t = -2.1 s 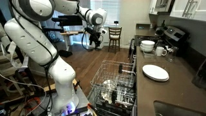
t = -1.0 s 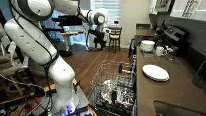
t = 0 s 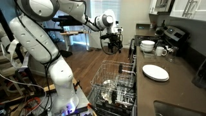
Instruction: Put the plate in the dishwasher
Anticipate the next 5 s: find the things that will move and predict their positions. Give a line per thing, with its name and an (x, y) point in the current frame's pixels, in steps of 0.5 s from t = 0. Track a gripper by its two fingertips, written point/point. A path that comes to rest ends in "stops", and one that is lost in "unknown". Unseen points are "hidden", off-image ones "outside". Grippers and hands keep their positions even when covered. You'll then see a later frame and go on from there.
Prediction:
gripper: (120, 53)/(113, 53) (128, 58)/(121, 59) (139, 62)/(131, 65) (141, 63)/(134, 65) (147, 60)/(139, 64) (147, 61)/(140, 65) (149, 62)/(141, 66) (149, 62)/(141, 67) (150, 62)/(142, 67) (151, 64)/(144, 69) (152, 64)/(144, 69)

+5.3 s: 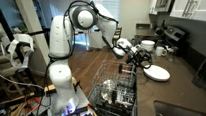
white plate: (157, 72) (158, 72) (159, 73) (160, 73) (161, 72) (160, 72) (159, 72) stops
gripper: (152, 64)/(144, 69) (151, 65)/(145, 69) (149, 68)/(147, 69) (150, 67)/(147, 69) (148, 68)/(148, 68) (147, 68)/(147, 68) (145, 66)/(145, 66) (146, 66)/(144, 67) (149, 66)/(143, 69) (150, 66)/(146, 68) (147, 67)/(147, 67)

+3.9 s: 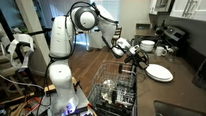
gripper: (148, 66)/(143, 69) (150, 66)/(145, 68) (148, 67)/(147, 67) (146, 67)/(145, 67) (144, 66)/(144, 66) (146, 66)/(143, 67) (148, 64)/(142, 68) (149, 65)/(144, 67) (147, 66)/(146, 67) (147, 65)/(147, 65) (145, 65)/(145, 65)

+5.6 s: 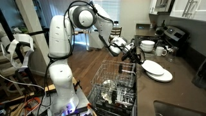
white plate: (153, 67) (154, 66) (152, 68) (151, 67) (149, 66) (146, 65) (145, 65) (145, 65) (144, 64) (143, 62) (141, 63)
gripper: (143, 64)/(142, 64) (144, 62)/(144, 63) (142, 64)/(141, 65) (141, 64)/(140, 64) (139, 63)/(139, 64) (136, 63)/(136, 63) (136, 63)/(136, 63) (135, 62)/(134, 63) (135, 61)/(135, 61) (133, 60)/(133, 60) (131, 61)/(131, 61)

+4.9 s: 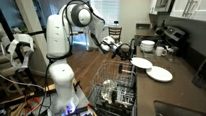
white plate: (142, 63) (137, 61) (133, 60) (132, 60) (130, 62) (128, 62) (126, 64) (124, 65) (123, 66) (120, 70) (119, 71)
gripper: (132, 60)/(132, 61) (126, 61)/(126, 62) (124, 59)/(124, 59) (123, 59)/(123, 59) (121, 60)/(121, 61) (120, 61)/(119, 61) (118, 62)/(118, 63) (116, 63)/(116, 63) (115, 64)/(115, 65) (112, 67)/(112, 67) (112, 67)/(111, 68)

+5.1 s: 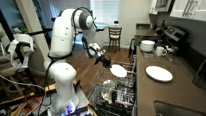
white plate: (118, 71) (117, 70) (115, 68) (112, 67) (110, 67) (109, 67) (108, 68) (107, 68) (103, 68) (101, 70) (99, 70)
gripper: (112, 67)/(111, 68) (111, 67)/(111, 67) (109, 64)/(109, 64) (106, 62)/(106, 62) (104, 62)/(104, 62) (104, 62)/(104, 62) (104, 63)/(104, 63) (104, 63)/(103, 63) (101, 62)/(101, 62) (99, 64)/(98, 64) (98, 65)/(97, 64)

